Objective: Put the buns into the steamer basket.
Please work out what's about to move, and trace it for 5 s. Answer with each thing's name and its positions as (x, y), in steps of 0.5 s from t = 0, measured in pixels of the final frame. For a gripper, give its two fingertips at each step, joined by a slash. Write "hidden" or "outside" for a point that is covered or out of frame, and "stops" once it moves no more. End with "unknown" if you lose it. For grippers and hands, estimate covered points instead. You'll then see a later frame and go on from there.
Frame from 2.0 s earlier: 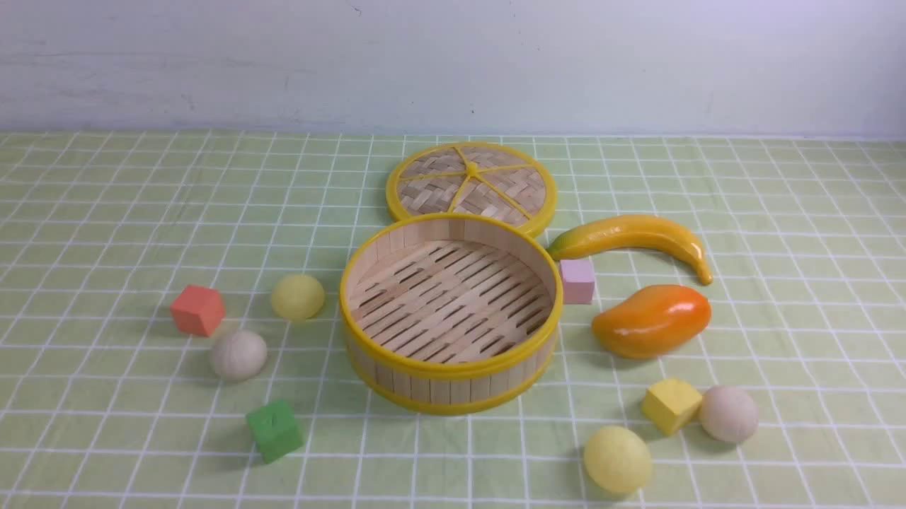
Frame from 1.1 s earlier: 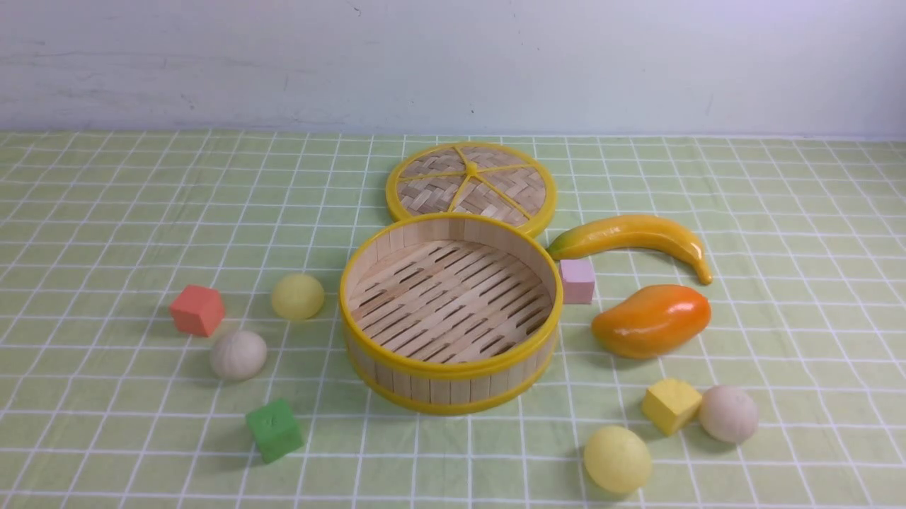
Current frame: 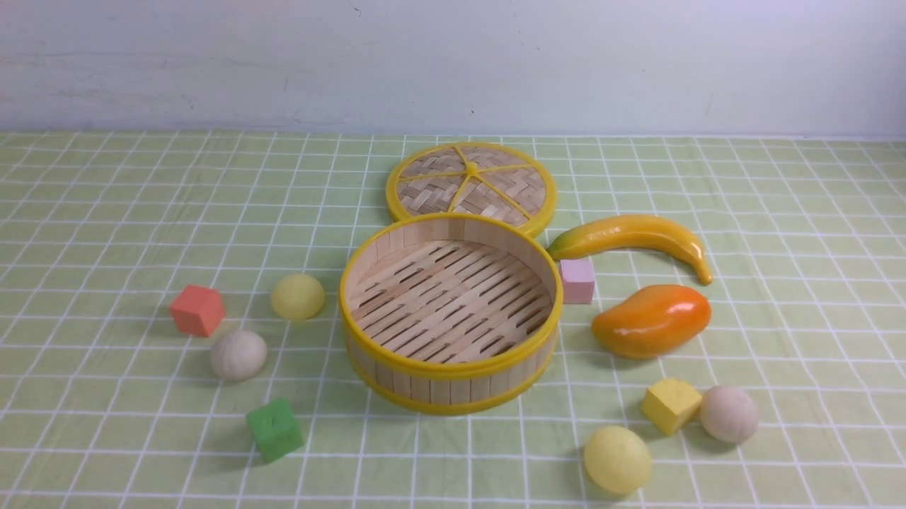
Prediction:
white bun: (729, 413) (729, 413) (729, 413) (729, 413) (729, 413) (725, 396) (718, 350) (593, 267) (535, 278) (527, 285) (526, 284)
robot's right gripper: outside outside (806, 360)/(839, 360) (734, 396)/(763, 396) (729, 402)/(747, 403) (735, 387)/(736, 388) (729, 352)/(730, 352) (609, 229)/(610, 229) (528, 270)/(528, 270) (516, 280)/(542, 277) (589, 305)/(627, 293)

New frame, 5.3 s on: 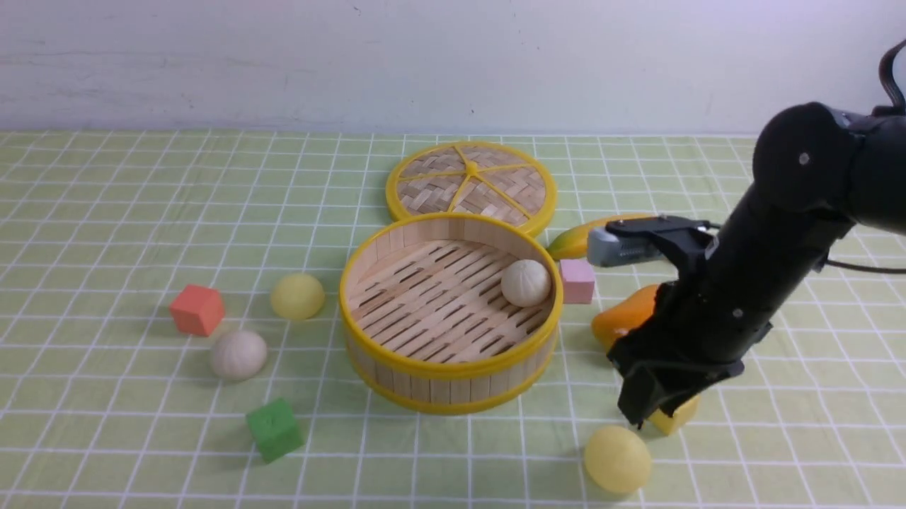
yellow bun: (617, 460) (617, 460) (617, 461) (585, 402) (515, 291) (488, 325) (481, 327) stops
robot's right gripper: (620, 410)/(651, 400) (612, 441)/(636, 429) (599, 463)/(622, 451) (612, 443)/(614, 442) (507, 252)/(509, 252) (481, 304)/(485, 303) (487, 273)/(522, 265) (690, 167)/(711, 163) (900, 390)/(900, 390) outside outside

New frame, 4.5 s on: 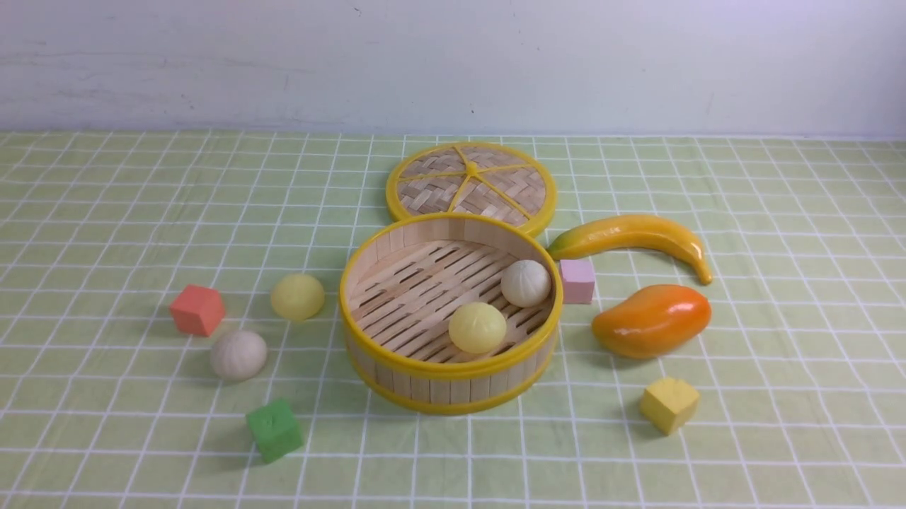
robot's left gripper: outside outside outside outside outside outside outside (29, 191)/(61, 170) (156, 344)/(188, 328) (190, 341)/(221, 331) (215, 329)/(258, 323)

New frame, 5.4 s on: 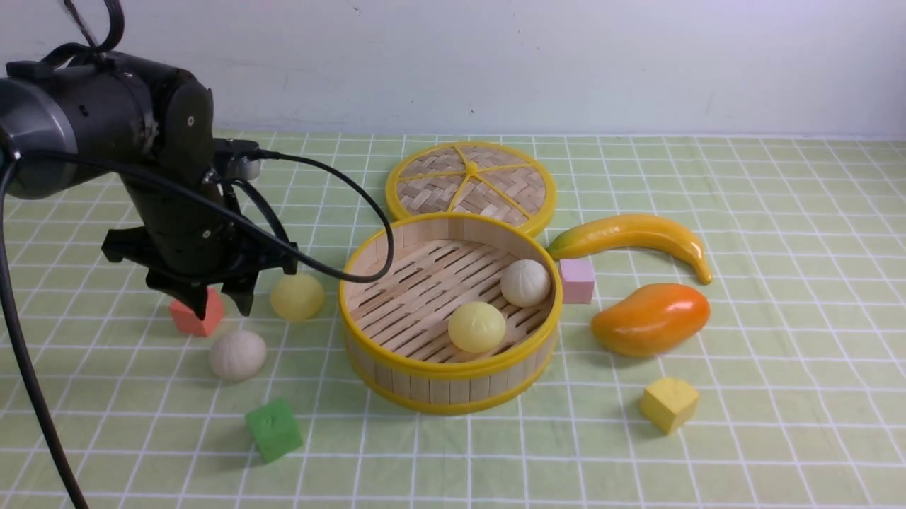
white bun: (238, 355) (238, 354) (237, 355) (275, 328) (359, 276) (386, 313) stops
robot's left gripper: (218, 304)/(259, 305) (229, 340)/(264, 341) (243, 340)/(254, 340) (254, 318)/(254, 318) (387, 263)/(387, 263) (400, 303)/(404, 303) (370, 260)/(407, 262) (266, 279)/(303, 272) (283, 280)/(318, 275) (292, 269)/(319, 265) (300, 289)/(313, 288)

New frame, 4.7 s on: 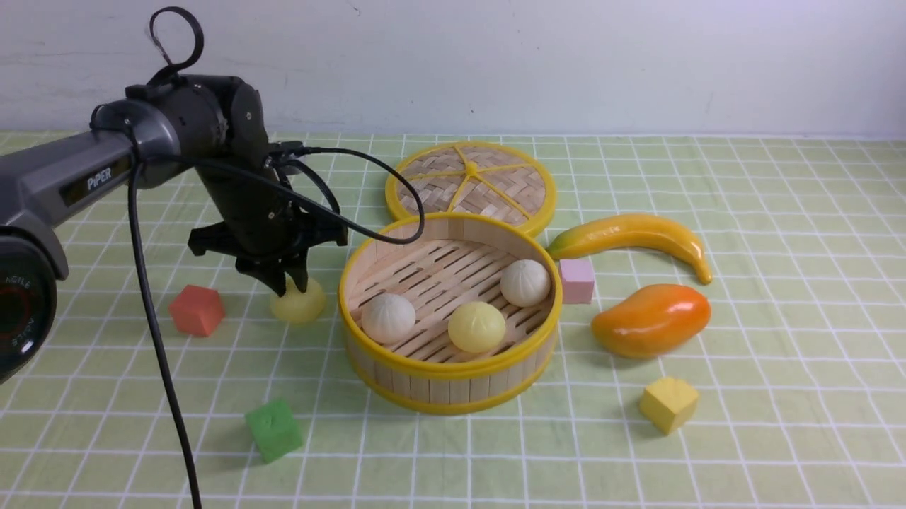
yellow bun: (297, 301) (296, 303) (299, 222) (375, 252) (407, 263) stops
robot's left gripper: (298, 286)/(316, 284) (306, 290)/(306, 290) (305, 209)/(305, 209) (416, 245)/(417, 245) (369, 245)/(415, 244) (264, 225)/(297, 224) outside outside outside outside outside

